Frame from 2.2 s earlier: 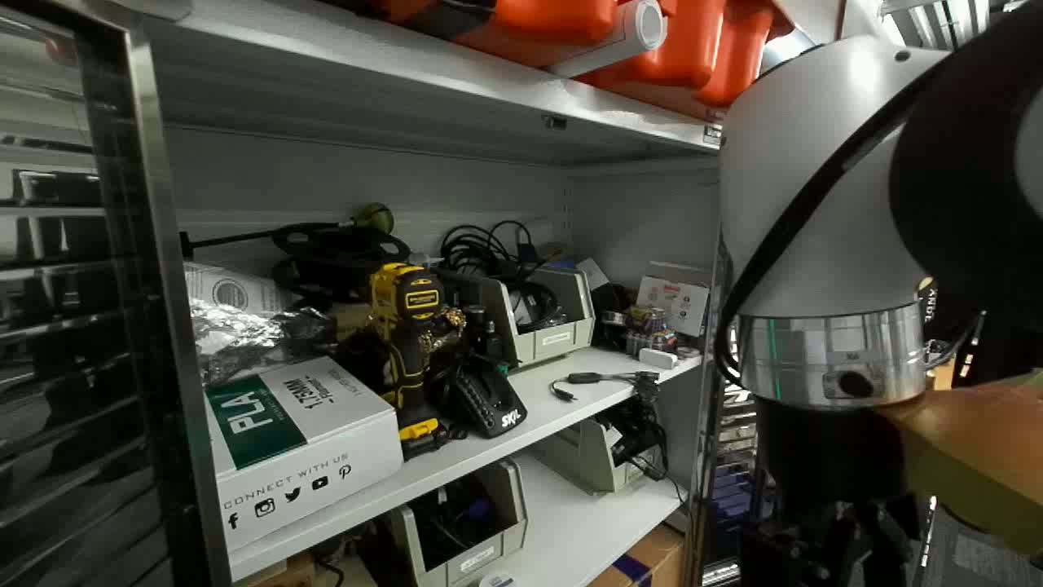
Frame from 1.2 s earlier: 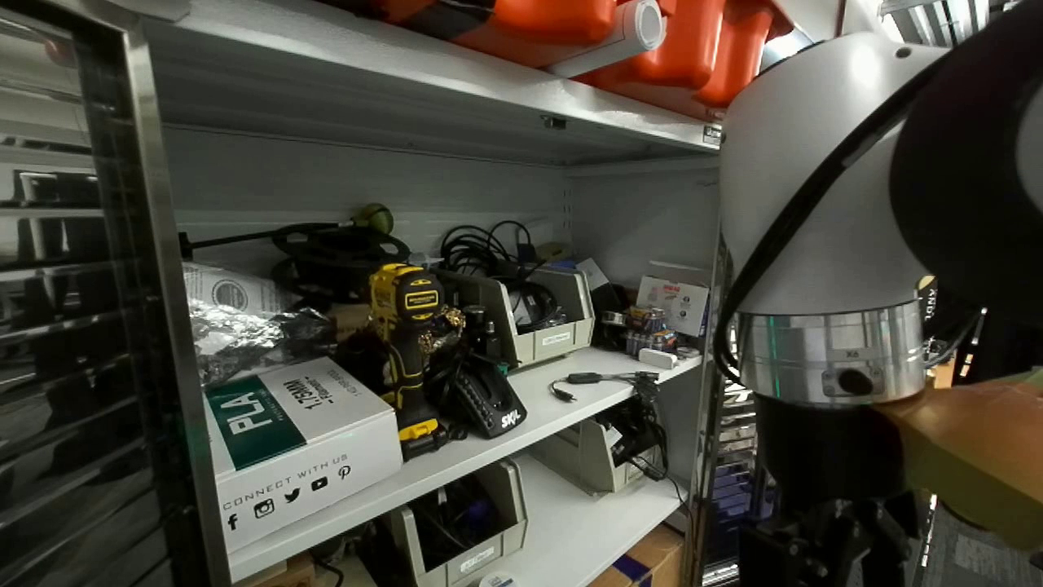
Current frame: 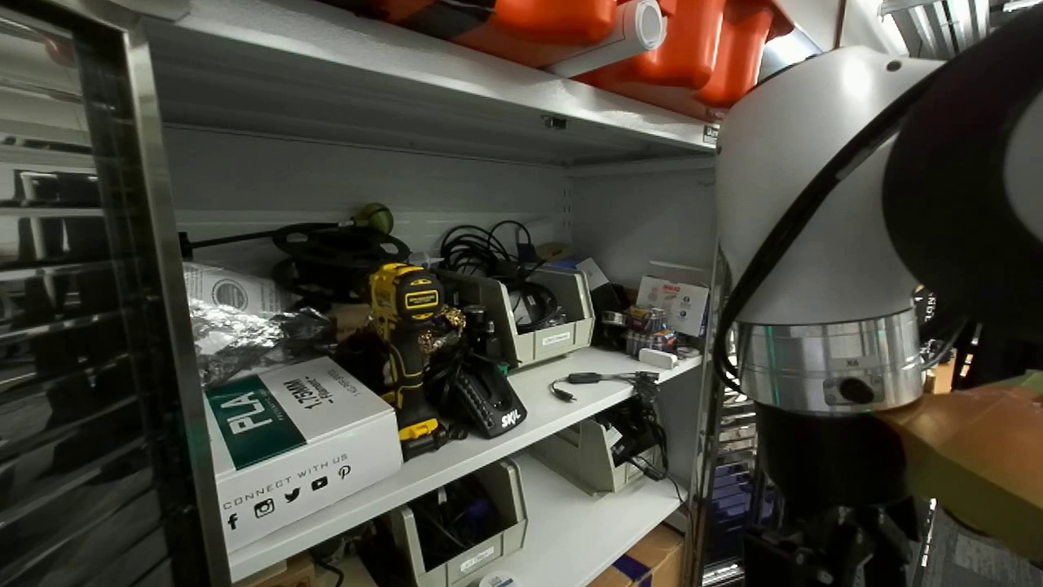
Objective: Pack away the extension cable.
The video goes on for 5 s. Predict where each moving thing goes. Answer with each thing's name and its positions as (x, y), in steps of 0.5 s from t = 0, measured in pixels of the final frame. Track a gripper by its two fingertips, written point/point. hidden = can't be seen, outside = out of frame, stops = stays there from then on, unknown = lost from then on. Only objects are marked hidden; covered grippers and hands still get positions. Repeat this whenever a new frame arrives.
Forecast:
gripper: outside (835, 551)/outside (730, 489)/(733, 543) (641, 415)/(641, 452) (610, 366)/(612, 399) (598, 371)/(601, 400) (574, 363)/(574, 389) (581, 350)/(579, 372) (587, 363)/(585, 384) (586, 372)/(584, 392) (590, 378)/(589, 389)

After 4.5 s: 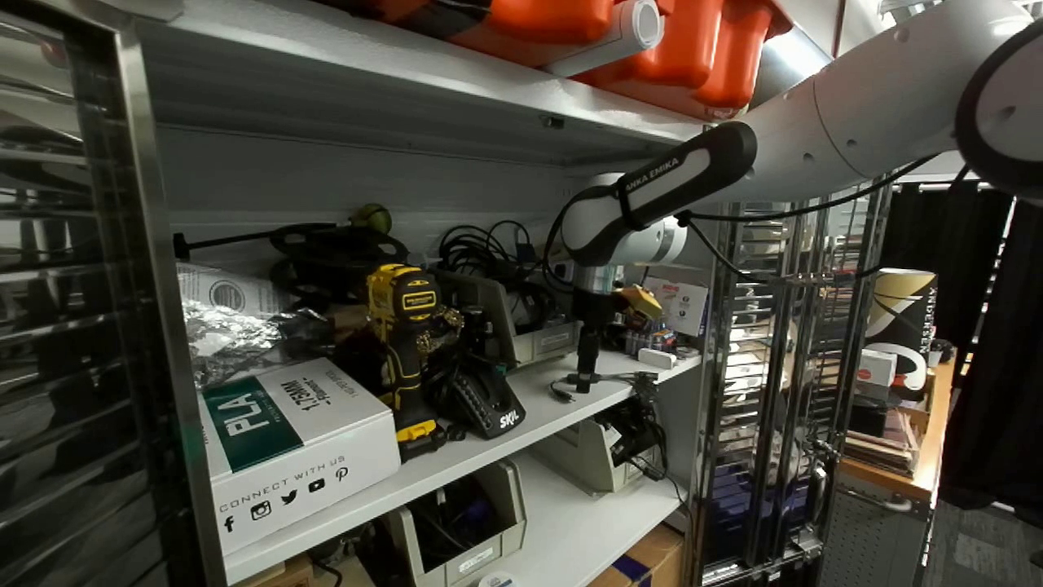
black multi-plug extension cable: (601, 385) (597, 385) (591, 380) (583, 374) (580, 363) (607, 319) (618, 289) (588, 298) (558, 306) (539, 296) (533, 300)
gripper: (586, 373)/(585, 392) (590, 378)/(590, 388) (594, 380)/(595, 387) (584, 365)/(583, 373) (565, 346)/(563, 357) (579, 299)/(579, 314) (629, 245)/(626, 262) (627, 243)/(619, 257) (578, 278)/(566, 290) (542, 261)/(528, 269) (538, 250)/(523, 258)

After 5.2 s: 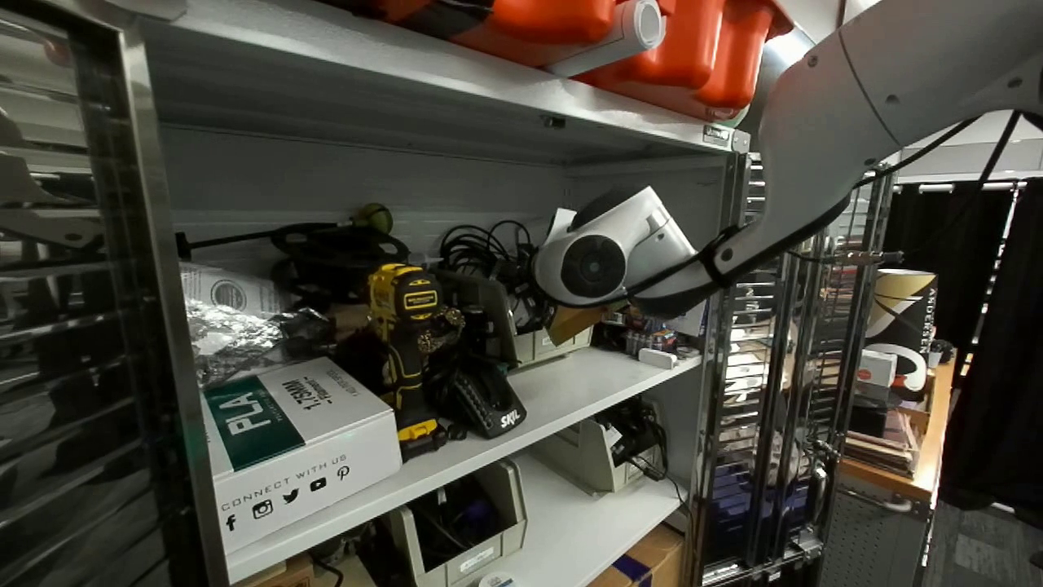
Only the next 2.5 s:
gripper: (544, 271)/(530, 279) (558, 288)/(530, 307) (558, 262)/(518, 285) (590, 266)/(548, 294) (672, 313)/(630, 348) (778, 385)/(745, 428)

